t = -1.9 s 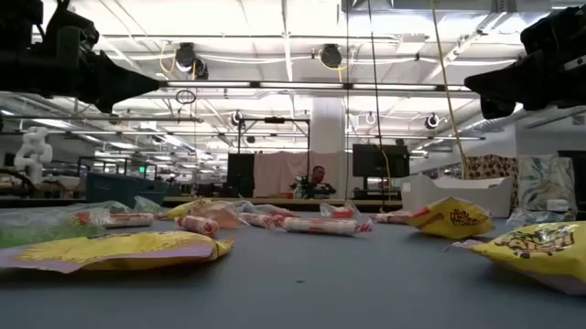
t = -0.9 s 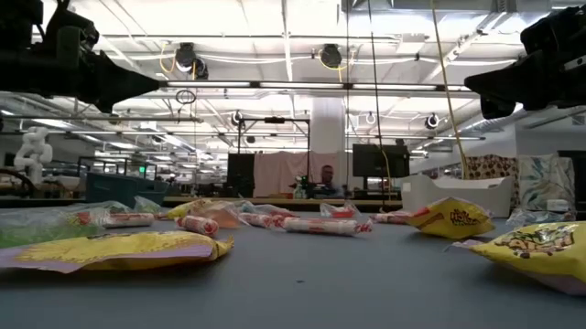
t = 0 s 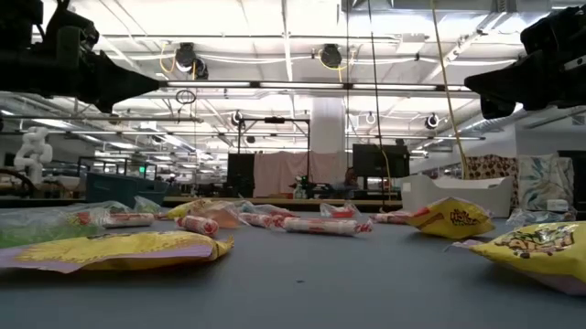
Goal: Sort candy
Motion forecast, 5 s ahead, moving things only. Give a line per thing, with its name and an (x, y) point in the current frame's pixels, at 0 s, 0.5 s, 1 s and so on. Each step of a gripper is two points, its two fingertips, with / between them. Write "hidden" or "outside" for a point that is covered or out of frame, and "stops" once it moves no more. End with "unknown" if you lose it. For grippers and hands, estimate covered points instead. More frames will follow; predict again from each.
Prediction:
robot's left gripper: (157, 87)/(157, 86) (157, 87)/(157, 86) (157, 87)/(157, 86) (157, 87)/(157, 86) (157, 87)/(157, 86) (156, 72)/(156, 71) outside (197, 16)/(197, 11) (218, 46)/(218, 41) (233, 52)/(234, 47) (241, 81)/(242, 76)
robot's right gripper: (466, 82)/(466, 82) (467, 82)/(467, 82) (467, 82)/(467, 82) (467, 82)/(467, 82) (467, 82)/(467, 82) (467, 82)/(467, 82) (462, 85)/(462, 85) (463, 85)/(463, 85) (470, 44)/(470, 44) (447, 32)/(447, 32) (434, 90)/(434, 90)

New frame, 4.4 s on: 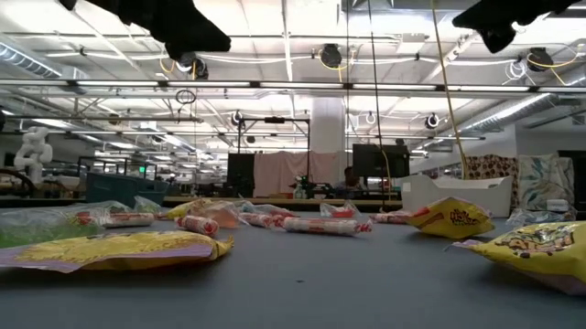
teal bin: (126, 190) (126, 190) (126, 190) (126, 190) (126, 190) (126, 190) (126, 190) (130, 191) (136, 192) stops
robot's left gripper: (231, 49)/(231, 44) (240, 72)/(240, 68) (245, 120)/(251, 117) (244, 130)/(250, 123) (228, 146)/(230, 145) (189, 142)/(197, 148) (152, 167)/(165, 174) (142, 198)/(154, 205) (160, 195)/(173, 200) (197, 168)/(205, 172) (235, 175)/(236, 177)
robot's right gripper: (451, 25)/(451, 25) (440, 85)/(440, 85) (424, 103)/(424, 103) (423, 117)/(423, 117) (424, 141)/(424, 141) (406, 122)/(406, 122) (404, 123)/(404, 123) (409, 135)/(409, 135) (408, 131)/(408, 131) (406, 129)/(406, 129) (413, 139)/(413, 139)

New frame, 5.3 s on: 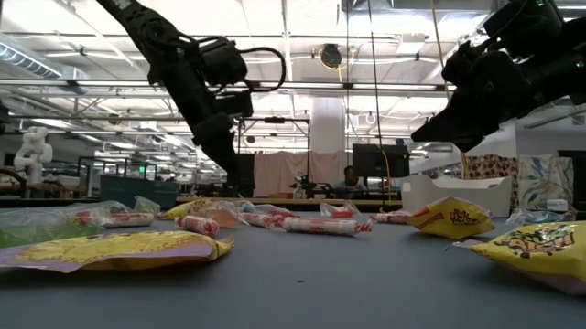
blue candy in clear wrapper: (245, 208) (245, 208) (245, 208) (248, 205) (260, 186) (280, 152) (303, 114) (325, 75) (330, 69) (339, 48) (403, 39)
robot's left gripper: (238, 179)/(239, 181) (235, 201)/(237, 206) (232, 211)/(233, 214) (237, 212)/(237, 214) (248, 195)/(248, 195) (302, 109)/(302, 109) (319, 81)/(319, 81) (323, 74)/(323, 74) (322, 77)/(322, 75) (301, 99)/(300, 83) (269, 91)/(258, 72)
robot's right gripper: (411, 137)/(411, 137) (405, 123)/(405, 123) (413, 140)/(413, 140) (415, 145)/(415, 145) (406, 123)/(406, 123) (371, 66)/(373, 72) (327, 64)/(336, 72) (321, 57)/(326, 67) (324, 67)/(325, 69) (341, 38)/(340, 43) (415, 23)/(409, 29)

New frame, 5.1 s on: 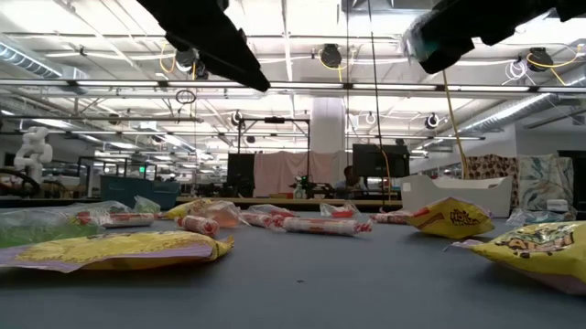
blue candy in clear wrapper: (417, 43) (406, 69) (404, 63) (403, 75) (418, 120) (432, 165) hidden hidden hidden hidden hidden
robot's left gripper: (267, 86)/(256, 68) (266, 82)/(255, 66) (260, 91)/(250, 81) (264, 96)/(258, 90) (265, 99)/(262, 94) (270, 94)/(269, 86) (278, 92)/(282, 84) (277, 92)/(282, 93) (231, 130)/(233, 138) (225, 126)/(222, 134) (226, 125)/(221, 133)
robot's right gripper: (421, 32)/(414, 37) (407, 58)/(401, 57) (403, 51)/(400, 58) (392, 100)/(394, 102) (406, 136)/(409, 137) (430, 163)/(434, 163) (421, 172)/(432, 172) (388, 138)/(399, 141) (356, 152)/(363, 151) (334, 196)/(337, 191) (337, 218)/(338, 211)

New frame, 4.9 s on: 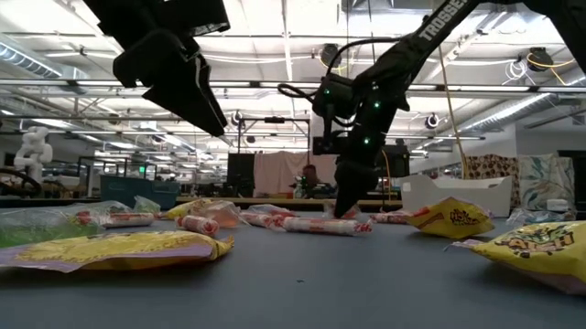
red candy in clear wrapper: (342, 212) (345, 212) (363, 154) (381, 95) (384, 49) (382, 38) (383, 42) stops
robot's left gripper: (226, 125)/(221, 133) (226, 124)/(221, 133) (228, 125)/(225, 133) (244, 113)/(242, 119) (267, 92)/(269, 92) (271, 112)/(274, 115) (275, 107)/(278, 108) stops
robot's right gripper: (336, 217)/(338, 210) (341, 218)/(342, 216) (340, 173)/(340, 174) (373, 77)/(370, 81) (373, 31)/(371, 35) (373, 35)/(371, 34) (372, 36)/(371, 39) stops

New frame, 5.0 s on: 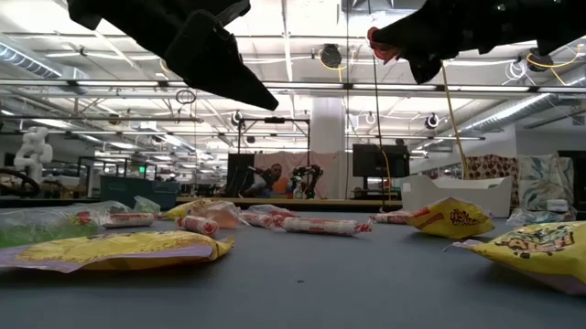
red candy in clear wrapper: (384, 45) (401, 83) (416, 114) hidden hidden hidden hidden hidden hidden hidden hidden
green candy in clear wrapper: (148, 207) (148, 207) (148, 207) (148, 207) (148, 207) (148, 207) (148, 207) (148, 207) (153, 204) (161, 199) (185, 168)
robot's left gripper: (274, 105)/(276, 105) (274, 105)/(276, 105) (274, 105)/(276, 106) (271, 109)/(273, 109) (256, 128)/(253, 133) (228, 159)/(229, 164) (155, 161)/(145, 167) (159, 185)/(137, 194) (151, 214)/(131, 223) (162, 210)/(156, 215) (190, 163)/(188, 164)
robot's right gripper: (372, 37)/(371, 42) (384, 89)/(387, 89) (416, 126)/(419, 125) (437, 167)/(442, 165) (432, 166)/(443, 163) (415, 123)/(423, 125) (402, 118)/(408, 122) (400, 116)/(406, 119) (400, 112)/(405, 116) (400, 111)/(405, 117) (404, 104)/(406, 112)

